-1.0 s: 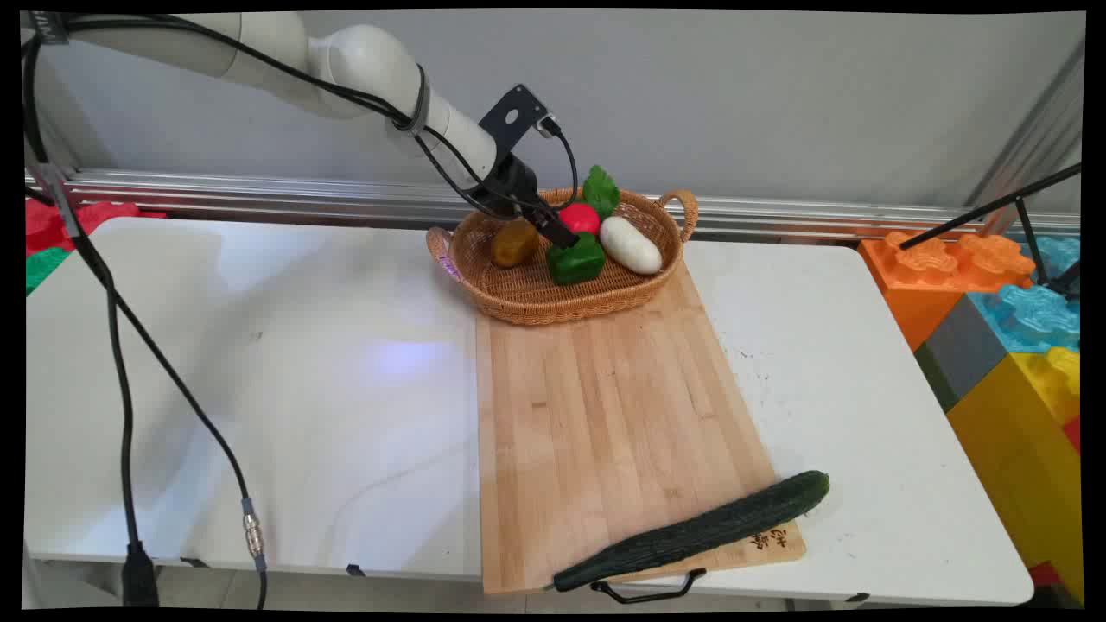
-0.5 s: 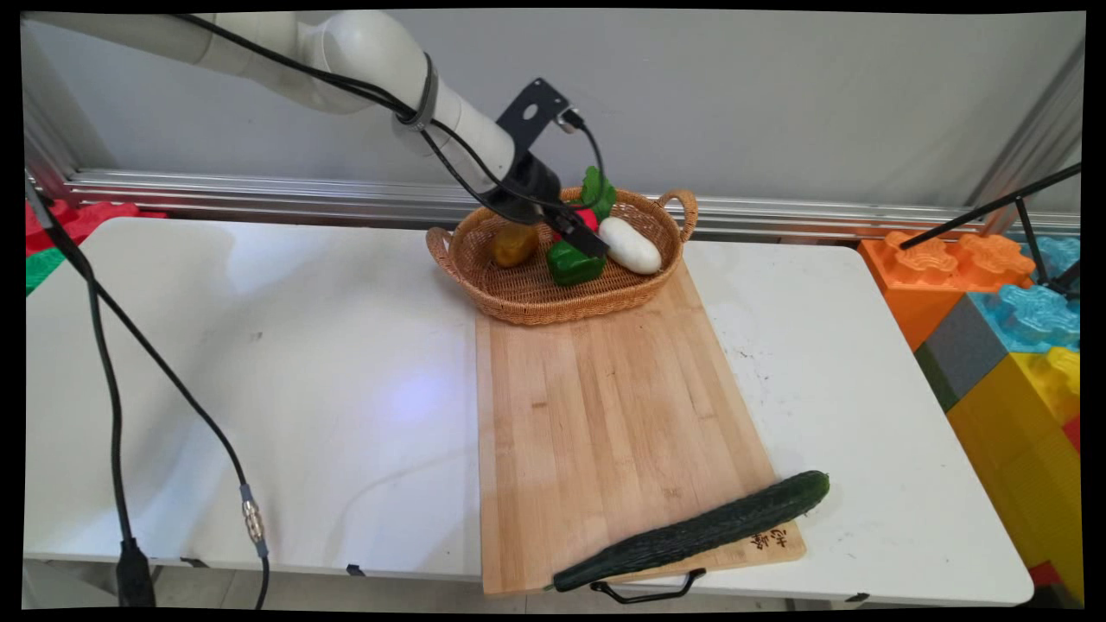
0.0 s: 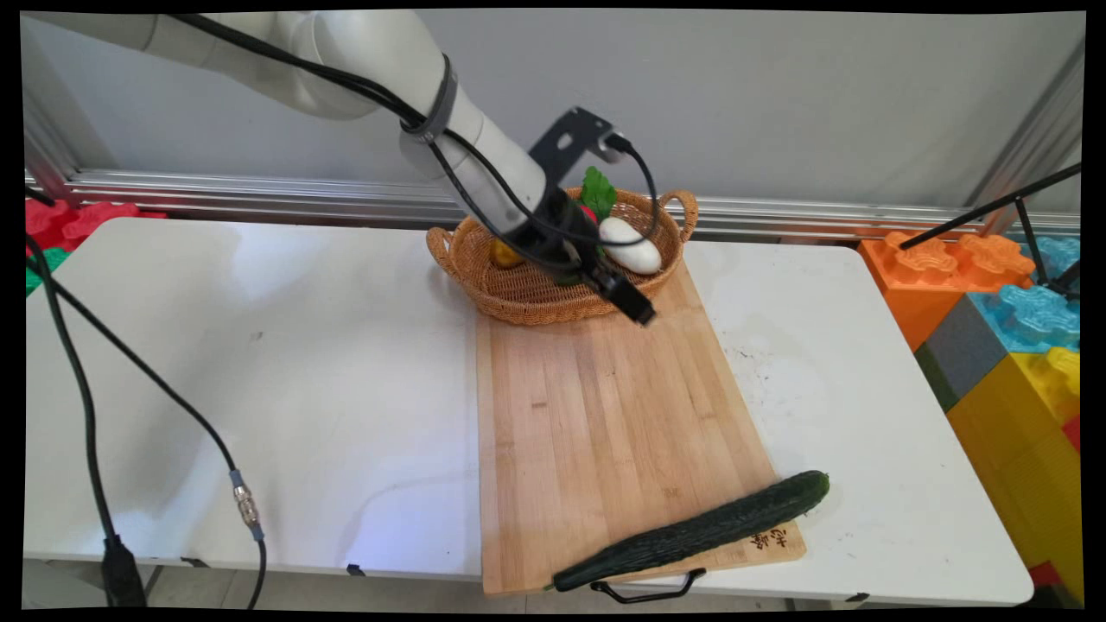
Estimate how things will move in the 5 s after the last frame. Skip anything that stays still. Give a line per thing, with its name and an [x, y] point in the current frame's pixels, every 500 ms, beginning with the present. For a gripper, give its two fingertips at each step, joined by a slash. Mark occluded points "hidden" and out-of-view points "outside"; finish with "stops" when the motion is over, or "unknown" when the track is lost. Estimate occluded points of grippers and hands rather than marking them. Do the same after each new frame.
long dark green cucumber: [700, 532] [700, 532] [700, 532] [700, 532] [700, 532] [689, 523] [702, 494] [679, 367] [654, 255] [609, 237] [602, 267]
black robot gripper: [645, 323]/[650, 309] [680, 415]/[685, 396] [709, 499]/[711, 476] [702, 548]/[699, 520] [689, 558]/[679, 520] [673, 544]/[666, 520] [688, 515]/[681, 491] [660, 383]/[657, 363] [630, 267]/[630, 250] [585, 246]/[586, 232] [572, 254]/[572, 227]

